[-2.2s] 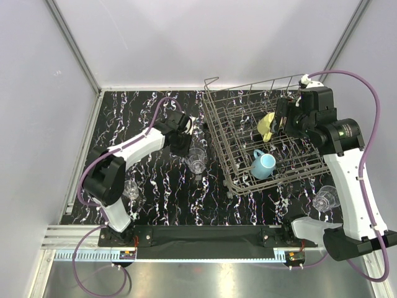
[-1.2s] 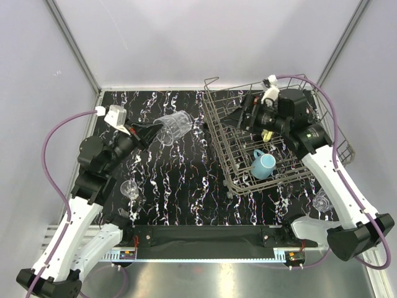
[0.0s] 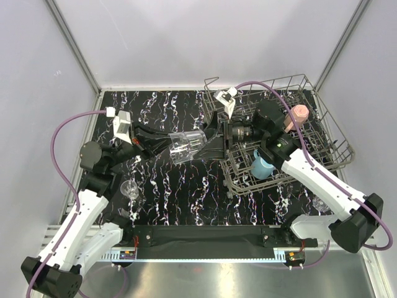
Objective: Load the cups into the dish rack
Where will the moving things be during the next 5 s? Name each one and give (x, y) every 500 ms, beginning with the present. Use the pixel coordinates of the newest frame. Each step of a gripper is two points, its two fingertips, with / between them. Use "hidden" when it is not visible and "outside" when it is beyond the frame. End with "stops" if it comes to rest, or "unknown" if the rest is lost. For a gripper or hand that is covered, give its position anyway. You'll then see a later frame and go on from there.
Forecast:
large clear glass: (187, 147) (187, 148) (201, 136) (254, 126) (286, 135) (289, 146) (288, 149) (286, 150) (283, 155) stops
robot's left gripper: (178, 136)/(178, 136) (179, 136)/(179, 136) (171, 122)/(183, 135) (136, 124)/(157, 118) (134, 124)/(155, 119) (136, 125)/(157, 120) (137, 127)/(158, 122) (139, 128)/(160, 122) (140, 128)/(161, 123) stops
robot's right gripper: (193, 156)/(191, 145) (192, 152)/(189, 145) (193, 146)/(198, 139) (248, 117)/(266, 119) (284, 131)/(302, 134) (284, 146)/(301, 149) (284, 145)/(301, 149) (281, 148)/(298, 151) (276, 155)/(292, 158) (274, 155)/(296, 159) (275, 148)/(299, 153)

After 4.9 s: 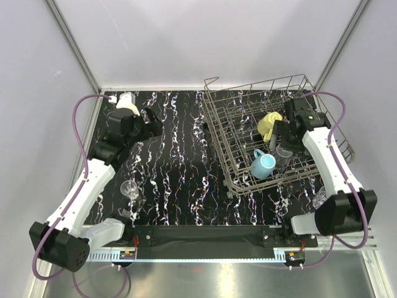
small clear glass: (130, 189) (130, 189) (130, 190) (130, 190) (133, 185) (170, 144) (200, 122) (198, 130) (196, 130) stops
robot's left gripper: (141, 129)/(161, 123) (149, 143)/(169, 140) (126, 171)/(146, 163) (126, 188)/(140, 181) (133, 187)/(133, 187) (174, 137)/(174, 137) (196, 124)/(196, 124) (192, 128)/(192, 128) (190, 127)/(190, 127) (187, 126)/(187, 126) (187, 126)/(187, 126)
robot's right gripper: (275, 151)/(298, 155) (273, 145)/(296, 150) (271, 144)/(295, 148) (273, 145)/(296, 148) (273, 145)/(297, 148) (254, 137)/(273, 143) (235, 125)/(242, 132) (212, 138)/(218, 140) (204, 134)/(210, 134) (200, 130)/(207, 129) (200, 131)/(209, 130)

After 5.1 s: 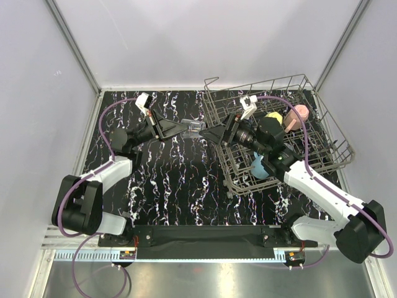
small clear glass: (193, 129) (192, 129) (192, 129) (192, 129) (200, 126) (229, 122) (246, 142) (243, 159) (241, 161) (239, 162) (238, 163)
robot's left gripper: (187, 126)/(187, 126) (187, 126)/(187, 126) (186, 125)/(186, 125) (186, 125)/(186, 125) (190, 128)/(186, 123) (191, 129)/(188, 125) (182, 125)/(187, 124) (181, 132)/(187, 129) stops
robot's right gripper: (200, 132)/(209, 131) (195, 130)/(204, 129) (194, 129)/(201, 127) (194, 129)/(199, 127) (198, 129)/(204, 128) (234, 118)/(245, 118) (243, 140)/(256, 140) (235, 159)/(247, 159) (234, 162)/(245, 162) stops

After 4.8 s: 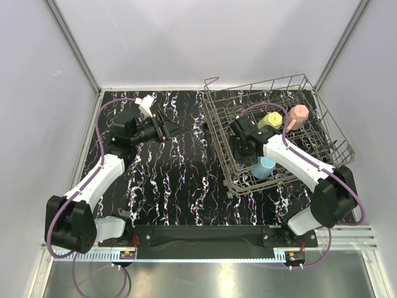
robot's right gripper: (232, 164)/(244, 164) (231, 164)/(247, 164) (235, 150)/(255, 149) (256, 129)/(276, 134) (330, 132)/(338, 142) (353, 169)/(358, 183) (344, 185)/(346, 196) (336, 195)/(336, 207) (334, 188)/(335, 200) (330, 189)/(330, 198) (331, 193)/(331, 193)

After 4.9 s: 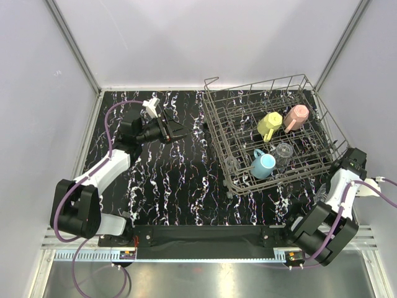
large clear glass: (327, 196) (327, 196) (327, 196) (327, 196) hidden hidden (335, 147) (277, 124) (230, 125) (213, 132) (206, 136)
robot's left gripper: (186, 135)/(192, 130) (186, 135)/(192, 131) (187, 136)/(192, 131) (187, 136)/(192, 131) (187, 136)/(193, 131) (187, 136)/(193, 131) (187, 136)/(193, 131) (192, 133)/(197, 130) (189, 125)/(192, 138) (195, 132)/(197, 143) (199, 136)/(202, 145)
robot's right gripper: (331, 193)/(331, 193) (338, 183)/(338, 190) (341, 177)/(341, 192) (335, 186)/(334, 198) (335, 194)/(335, 194) (346, 183)/(346, 183) (351, 143)/(351, 143) (282, 109)/(282, 109) (235, 118)/(235, 118) (209, 135)/(209, 135) (208, 133)/(208, 133)

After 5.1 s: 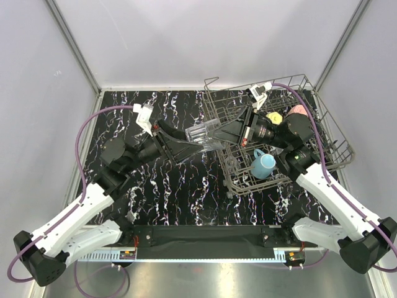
large clear glass: (205, 137) (206, 137) (208, 134) (214, 122) (235, 109) (237, 114) (239, 118) (213, 141) (192, 156) (187, 153) (190, 156)
robot's left gripper: (199, 136)/(203, 145) (200, 135)/(203, 143) (201, 134)/(204, 141) (201, 120)/(210, 124) (223, 105)/(240, 109) (230, 118)/(247, 125) (226, 114)/(244, 121) (190, 128)/(207, 136) (176, 152)/(192, 159) (176, 151)/(188, 159) (181, 152)/(191, 161)
robot's right gripper: (208, 133)/(208, 133) (210, 134)/(210, 134) (211, 135)/(211, 135) (235, 123)/(249, 123) (290, 126)/(317, 135) (291, 134)/(316, 143) (270, 133)/(293, 139) (248, 131)/(265, 132) (238, 136)/(249, 135) (215, 158)/(218, 153) (192, 164)/(192, 162)

